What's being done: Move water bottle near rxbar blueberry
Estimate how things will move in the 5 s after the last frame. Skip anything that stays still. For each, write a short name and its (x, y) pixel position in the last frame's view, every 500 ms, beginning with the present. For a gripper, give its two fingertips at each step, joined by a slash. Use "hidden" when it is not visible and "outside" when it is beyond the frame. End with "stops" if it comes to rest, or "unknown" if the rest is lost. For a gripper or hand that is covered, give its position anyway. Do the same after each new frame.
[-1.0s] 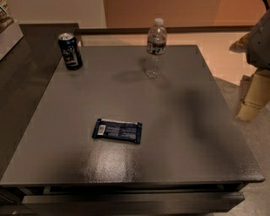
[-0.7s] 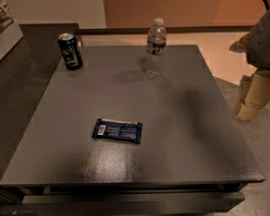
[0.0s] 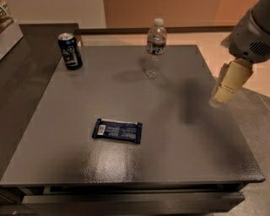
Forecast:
clear plastic water bottle: (156, 50) (156, 50) (156, 50) (156, 50) (156, 50) (156, 50) (156, 50) (156, 50) (156, 50) (152, 50) (146, 54)
robot gripper: (214, 104)/(222, 43) (197, 85)/(215, 34) (183, 70)/(208, 26) (172, 62)/(196, 24) (161, 59)/(185, 24) (154, 56)/(178, 23) (149, 53)/(172, 24) (147, 49)/(165, 26) (148, 46)/(157, 32) (145, 46)/(154, 32) (138, 51)/(149, 35)

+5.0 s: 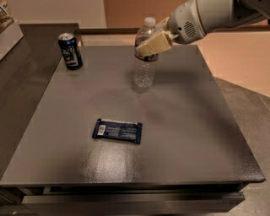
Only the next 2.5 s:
clear plastic water bottle: (146, 54) (137, 65) (128, 78) (125, 82) (124, 83) (124, 84)
robot gripper: (138, 51)/(149, 35) (129, 62)/(140, 44) (120, 76)/(131, 56) (116, 82)/(127, 61) (116, 91)/(126, 58) (117, 100)/(128, 51)

